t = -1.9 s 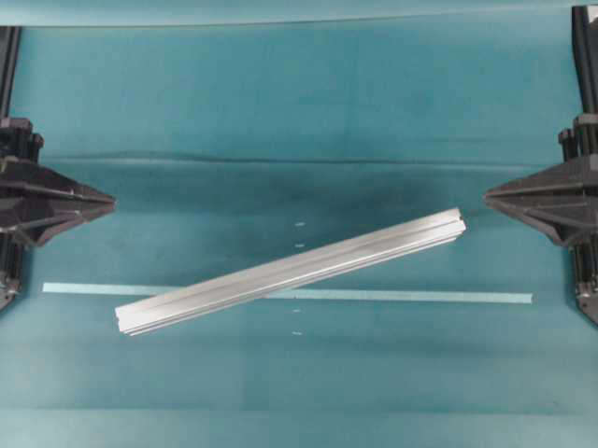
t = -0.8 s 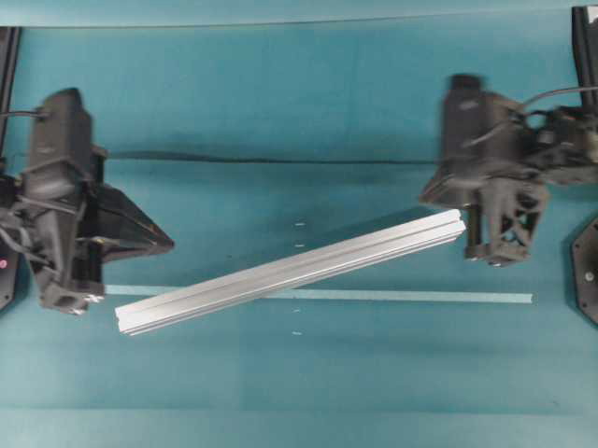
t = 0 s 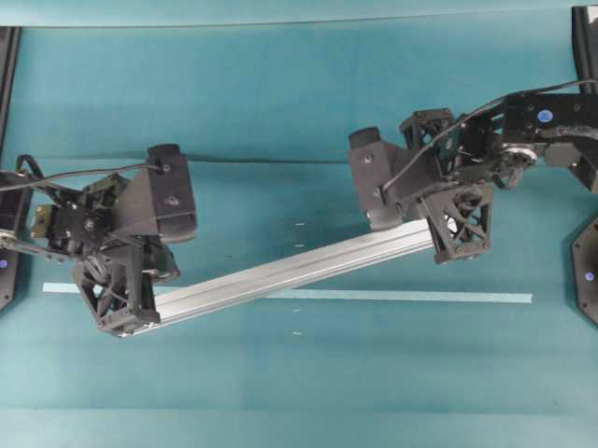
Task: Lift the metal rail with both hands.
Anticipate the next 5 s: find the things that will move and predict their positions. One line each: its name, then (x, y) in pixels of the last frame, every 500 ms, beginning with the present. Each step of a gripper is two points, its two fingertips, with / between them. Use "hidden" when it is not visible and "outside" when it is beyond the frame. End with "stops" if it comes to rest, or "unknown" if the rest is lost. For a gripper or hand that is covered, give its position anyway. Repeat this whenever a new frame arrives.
silver metal rail: (291, 272) (291, 272) (291, 272) (291, 272) (291, 272) (291, 272) (291, 272) (291, 272) (291, 272) (289, 265) (286, 254)
robot's left gripper: (183, 274)/(183, 275) (180, 252)/(191, 309) (184, 253)/(197, 317) (198, 260)/(212, 322) (204, 268)/(217, 327) (204, 273)/(219, 330) (191, 276)/(207, 332) (191, 280)/(204, 330) (200, 297)/(205, 317) (201, 297)/(206, 317) (201, 289)/(207, 311)
robot's right gripper: (402, 219)/(401, 215) (409, 250)/(384, 189) (409, 248)/(384, 188) (410, 257)/(387, 199) (403, 265)/(382, 208) (407, 272)/(386, 216) (407, 275)/(387, 221) (407, 272)/(389, 221) (404, 258)/(395, 235) (404, 258)/(395, 235) (411, 241)/(402, 215)

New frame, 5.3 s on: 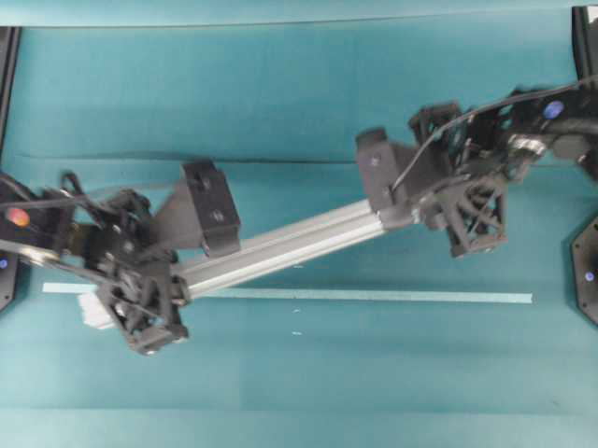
silver metal rail: (284, 247) (290, 224) (297, 200) (302, 179) (305, 172) (308, 165) (304, 191) (299, 225) (295, 249) (297, 261) (292, 268)
robot's left gripper: (190, 277)/(196, 301) (163, 253)/(170, 280) (142, 212)/(149, 241) (146, 168)/(150, 198) (139, 143)/(143, 175) (142, 143)/(147, 175) (164, 186)/(168, 214) (165, 216)/(169, 241) (182, 234)/(185, 257) (190, 245)/(193, 267) (187, 252)/(189, 273)
robot's right gripper: (419, 224)/(409, 196) (422, 189)/(411, 157) (438, 193)/(431, 158) (478, 211)/(477, 175) (493, 194)/(493, 156) (493, 196)/(492, 157) (463, 230)/(462, 197) (442, 250)/(441, 221) (432, 274)/(431, 248) (425, 289)/(424, 263) (416, 295)/(414, 271)

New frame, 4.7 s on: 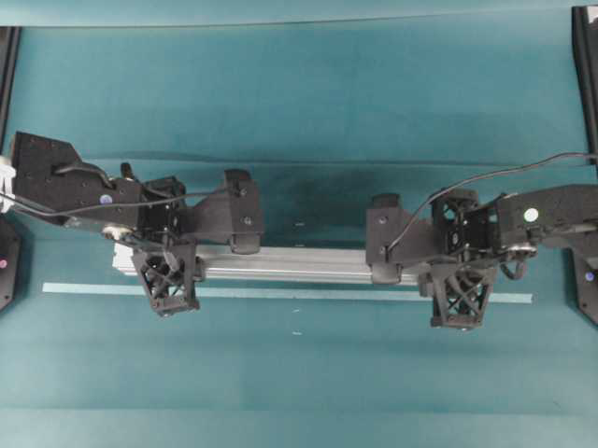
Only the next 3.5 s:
robot's left gripper: (190, 248)/(193, 269) (186, 253)/(188, 274) (190, 257)/(193, 278) (190, 260)/(193, 280) (192, 260)/(195, 280) (196, 261)/(199, 281) (202, 262)/(205, 282) (204, 247)/(215, 299)
robot's right gripper: (423, 292)/(421, 267) (415, 298)/(413, 273) (415, 299)/(413, 275) (414, 299)/(412, 275) (414, 296)/(412, 272) (413, 293)/(411, 269) (413, 293)/(412, 269) (417, 311)/(415, 253)

